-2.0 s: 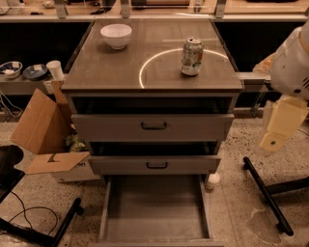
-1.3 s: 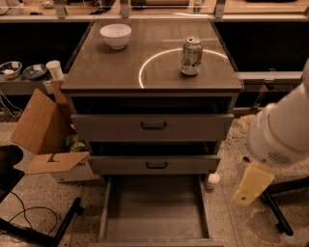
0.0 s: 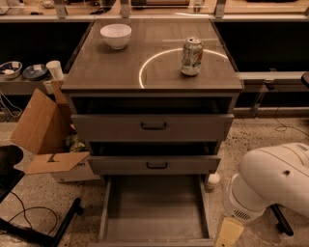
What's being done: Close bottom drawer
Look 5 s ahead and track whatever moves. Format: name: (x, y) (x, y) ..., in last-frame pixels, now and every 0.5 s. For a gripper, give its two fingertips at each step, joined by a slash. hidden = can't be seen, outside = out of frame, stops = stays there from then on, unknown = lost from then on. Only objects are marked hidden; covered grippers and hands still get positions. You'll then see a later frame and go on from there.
robot gripper with yellow fingers: (219, 245)/(227, 186) (229, 245)/(235, 204) outside outside outside outside outside outside outside outside (176, 243)/(179, 239)

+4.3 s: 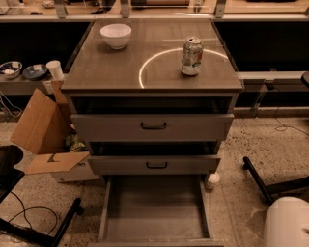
grey drawer with black handle: (156, 212) (156, 209) (156, 204) (156, 198) (155, 196) (155, 194) (155, 193) (155, 188) (155, 182) (155, 175) (155, 173)
robot gripper with yellow fingers: outside (176, 243)/(179, 239) (173, 237)/(177, 234) (169, 229)/(173, 225) (168, 226)/(171, 222) (167, 222)/(171, 218) (167, 222)/(170, 219) (166, 214)/(169, 210) (166, 203)/(169, 200) (166, 193)/(169, 189) (166, 190)/(170, 185)

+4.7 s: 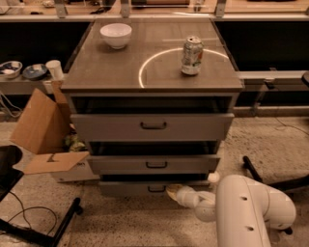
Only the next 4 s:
robot gripper with yellow fingers: (166, 189)/(169, 186) (165, 191)/(171, 185) (165, 193)/(172, 184) (160, 199)/(175, 182) (161, 199)/(176, 183) (170, 198)/(179, 188) (179, 197)/(182, 193) (197, 201)/(205, 192) (207, 194)/(211, 187)

